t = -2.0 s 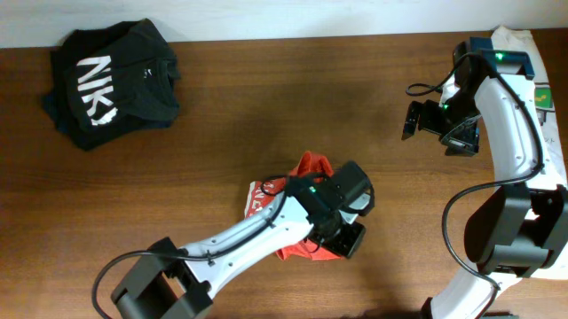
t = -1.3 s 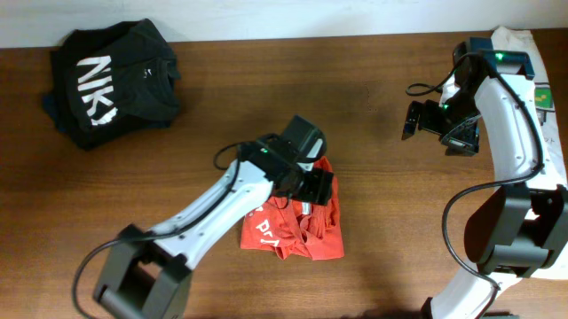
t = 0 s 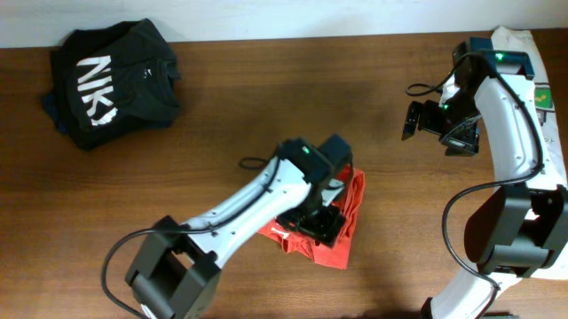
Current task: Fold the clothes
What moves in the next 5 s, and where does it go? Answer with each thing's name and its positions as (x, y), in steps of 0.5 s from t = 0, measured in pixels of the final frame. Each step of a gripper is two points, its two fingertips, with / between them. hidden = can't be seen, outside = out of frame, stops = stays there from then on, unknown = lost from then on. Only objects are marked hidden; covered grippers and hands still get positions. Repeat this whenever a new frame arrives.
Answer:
red t-shirt with white lettering: (315, 217) (313, 215) (312, 214) (311, 213) (316, 216) (321, 223) (322, 226) (322, 226) (326, 229) (298, 176) (213, 91)
robot's left gripper: (300, 231)/(332, 245) (327, 242)/(327, 242) (305, 231)/(343, 255) (330, 249)/(330, 249) (350, 269)/(350, 269) (343, 233)/(375, 259) (354, 235)/(367, 243) (246, 131)/(290, 140) (276, 202)/(296, 203) (286, 181)/(287, 181) (172, 96)/(174, 96)

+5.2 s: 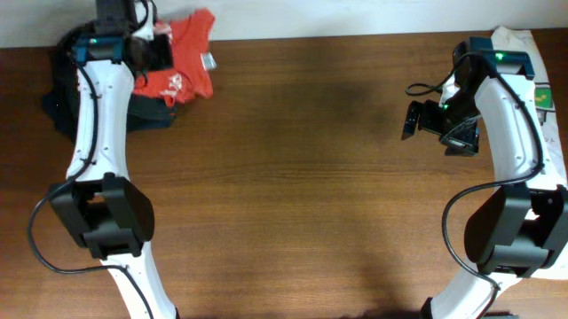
red t-shirt with white lettering: (176, 58) (140, 57) (118, 66) (113, 69) (111, 72) stops
robot's left gripper: (159, 54)/(162, 54) (98, 59)/(101, 58) (45, 91)/(85, 72) (101, 95)/(106, 92) (70, 74)/(109, 53) (103, 159)/(158, 142) (146, 279)/(201, 273) (155, 198)/(209, 214) (135, 194)/(190, 197) (142, 203)/(192, 205) (142, 203)/(192, 204)

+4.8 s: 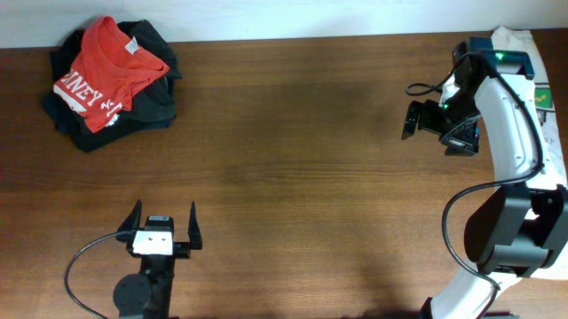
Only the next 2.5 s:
robot's right gripper: (403, 138)/(444, 152) (404, 136)/(445, 151) (428, 120)/(482, 128) (399, 189)/(447, 184) (396, 191)/(440, 186) (391, 197)/(437, 189)

